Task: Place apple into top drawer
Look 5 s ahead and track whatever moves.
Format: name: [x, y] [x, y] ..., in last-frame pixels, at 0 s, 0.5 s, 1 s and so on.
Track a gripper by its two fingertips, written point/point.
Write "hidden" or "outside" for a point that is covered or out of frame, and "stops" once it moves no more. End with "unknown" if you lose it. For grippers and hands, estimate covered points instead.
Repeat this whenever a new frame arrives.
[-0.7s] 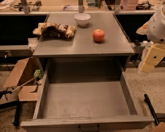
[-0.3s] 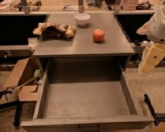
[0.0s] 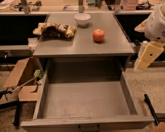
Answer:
robot gripper with yellow fingers: [137, 71]/[142, 48] [123, 56]/[129, 37] [114, 49]/[121, 33] [109, 46]/[116, 32] [103, 43]/[110, 31] [101, 41]/[107, 31] [98, 40]/[104, 30] [95, 40]/[100, 31] [93, 41]/[98, 32] [92, 41]/[96, 33] [93, 40]/[96, 32]

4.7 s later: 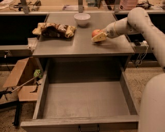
red apple: [98, 35] [99, 35] [99, 35] [99, 39] [97, 54] [96, 66] [94, 73] [92, 80] [92, 84] [92, 85] [93, 86]
robot gripper with yellow fingers: [92, 40]/[96, 33] [93, 41]/[96, 32] [94, 41]/[97, 31] [94, 46]/[97, 35] [93, 62]/[96, 49] [92, 74]/[94, 61] [90, 80]/[93, 67] [89, 87]/[91, 74] [89, 91]/[91, 79] [89, 92]/[92, 80] [89, 93]/[92, 80]

